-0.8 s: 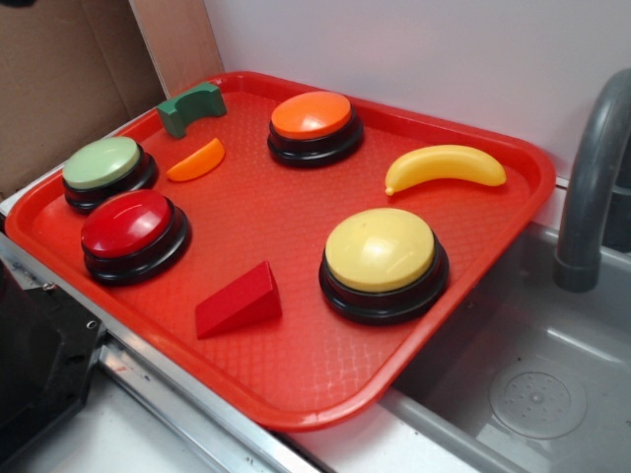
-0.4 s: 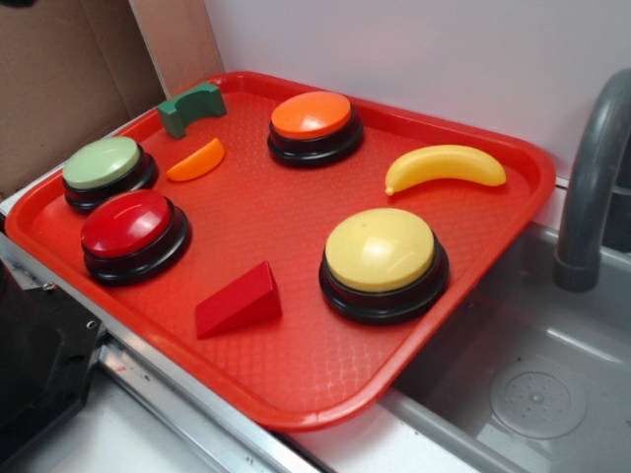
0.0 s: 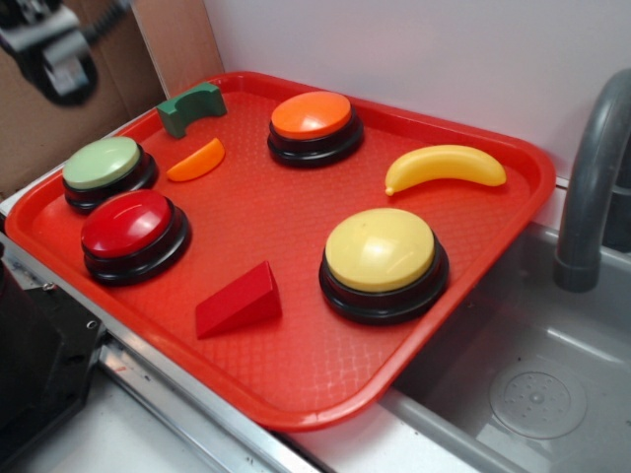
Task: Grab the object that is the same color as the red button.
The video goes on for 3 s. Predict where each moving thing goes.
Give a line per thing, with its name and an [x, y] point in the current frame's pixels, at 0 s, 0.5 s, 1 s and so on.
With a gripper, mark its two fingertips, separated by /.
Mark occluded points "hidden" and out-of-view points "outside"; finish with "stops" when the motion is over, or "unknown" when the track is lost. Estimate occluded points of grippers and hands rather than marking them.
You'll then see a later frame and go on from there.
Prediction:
red wedge block: [243, 303] [243, 303] [243, 303] [243, 303] [237, 302] [231, 301] [227, 301]
robot's right gripper: [49, 62]/[79, 98] [134, 185]/[164, 240] [205, 229]/[231, 294] [232, 259]/[253, 324] [248, 284]/[266, 348] [248, 298]/[260, 345] [206, 234]/[222, 278]

